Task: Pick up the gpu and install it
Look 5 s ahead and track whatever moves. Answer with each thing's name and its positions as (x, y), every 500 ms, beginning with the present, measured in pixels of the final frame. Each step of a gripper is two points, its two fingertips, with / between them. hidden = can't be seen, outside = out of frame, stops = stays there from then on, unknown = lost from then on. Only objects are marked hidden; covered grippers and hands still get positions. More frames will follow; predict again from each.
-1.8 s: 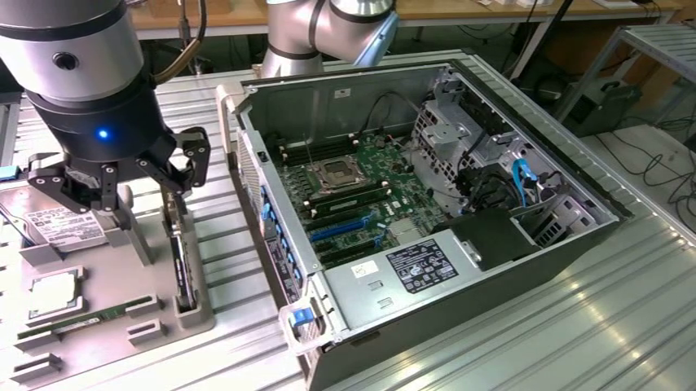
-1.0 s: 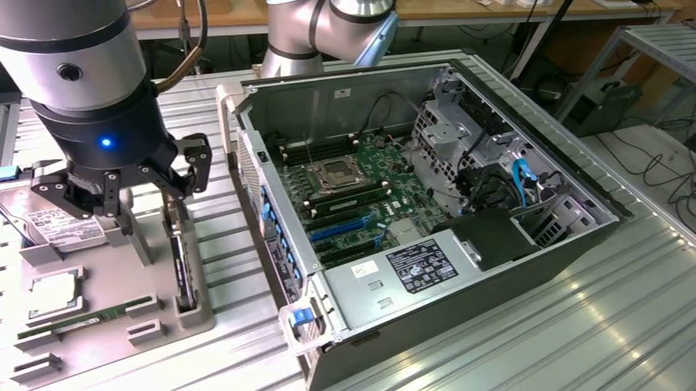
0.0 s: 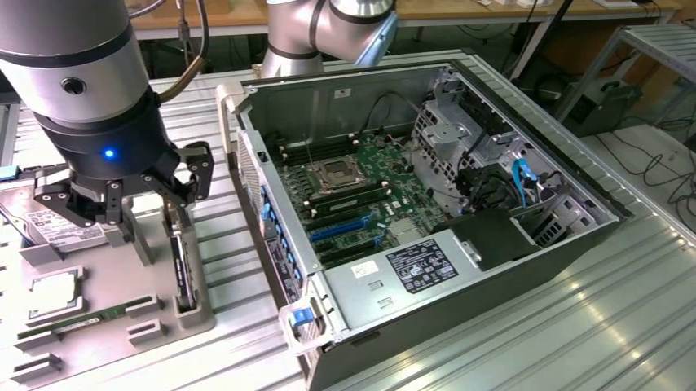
gripper: (184, 222)/(134, 235) (185, 226)/(135, 239) (186, 228)/(136, 241) (186, 229)/(136, 242) (186, 230)/(137, 243) (187, 231)/(137, 245) (187, 233)/(138, 246) (188, 234)/(139, 248) (189, 238)/(140, 252) stops

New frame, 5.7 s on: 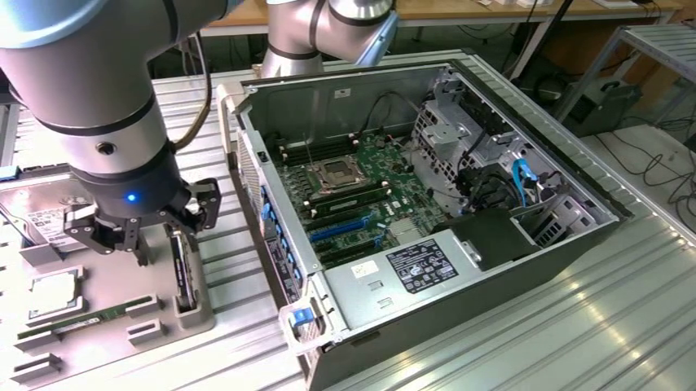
gripper: (193, 247)/(147, 259) (194, 250)/(150, 262) (195, 251)/(150, 263) (195, 252)/(151, 264) (195, 253)/(151, 265) (196, 254)/(152, 266) (196, 255)/(153, 267) (196, 256)/(153, 268) (199, 258)/(157, 268) (191, 264)/(172, 268) (187, 258)/(171, 261)

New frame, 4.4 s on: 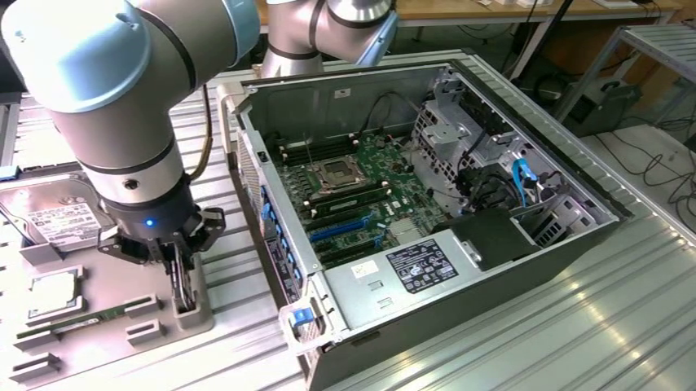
graphics card: (182, 266) (179, 263) (176, 258) (175, 256) (174, 254) (173, 252) (172, 250) (171, 249) stops
gripper: (196, 263)/(167, 269) (188, 261)/(173, 264) (186, 256)/(170, 259) (185, 254)/(170, 257) (184, 252)/(169, 255) (184, 250)/(168, 253) (183, 248)/(167, 251) (182, 246)/(166, 249) stops

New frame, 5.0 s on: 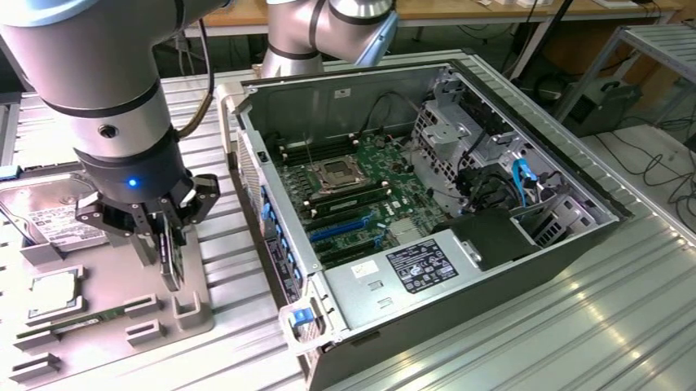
graphics card: (170, 244) (169, 243) (168, 241) (167, 240) (167, 237) (166, 236) (165, 235) (165, 233) (164, 232) stops
gripper: (181, 241)/(164, 244) (180, 240)/(164, 243) (180, 238)/(163, 241) (179, 236)/(162, 239) (178, 234)/(161, 237) (178, 232)/(160, 236) (177, 231)/(160, 234) (177, 229)/(159, 232) (176, 227)/(159, 231) stops

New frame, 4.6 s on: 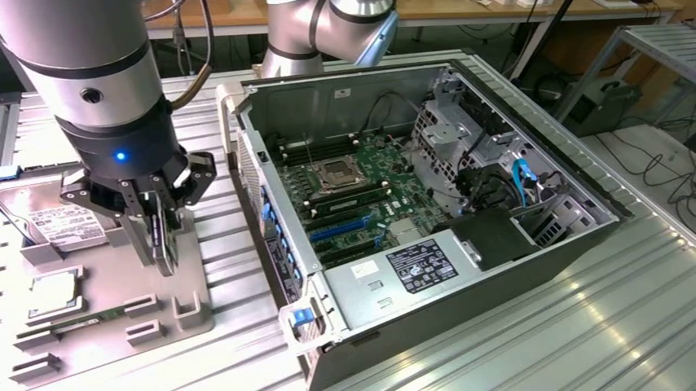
graphics card: (163, 229) (162, 228) (162, 226) (161, 224) (160, 222) (159, 220) (159, 219) (158, 216) (157, 213) (156, 210) (154, 207)
gripper: (175, 225)/(158, 228) (175, 223)/(157, 226) (174, 221)/(156, 224) (173, 219)/(155, 222) (172, 217)/(155, 220) (172, 215)/(154, 219) (171, 213)/(153, 217) (171, 211)/(152, 215) (170, 209)/(151, 212) (168, 206)/(150, 209) (168, 203)/(149, 206)

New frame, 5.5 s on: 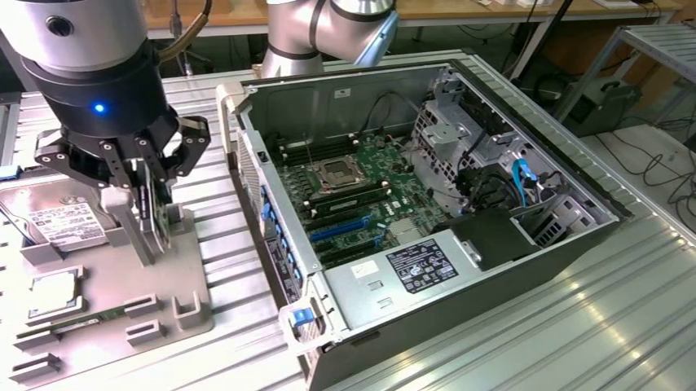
graphics card: (153, 203) (152, 200) (151, 198) (149, 194) (148, 191) (146, 188) (145, 184) (144, 181) (142, 178) (141, 175) (140, 172)
gripper: (166, 200)/(147, 203) (165, 197)/(146, 200) (164, 195)/(145, 198) (164, 192)/(144, 195) (163, 189)/(143, 193) (162, 187)/(142, 190) (161, 184)/(140, 187) (160, 181)/(139, 184) (159, 179)/(138, 182) (158, 177)/(137, 180) (157, 174)/(136, 177)

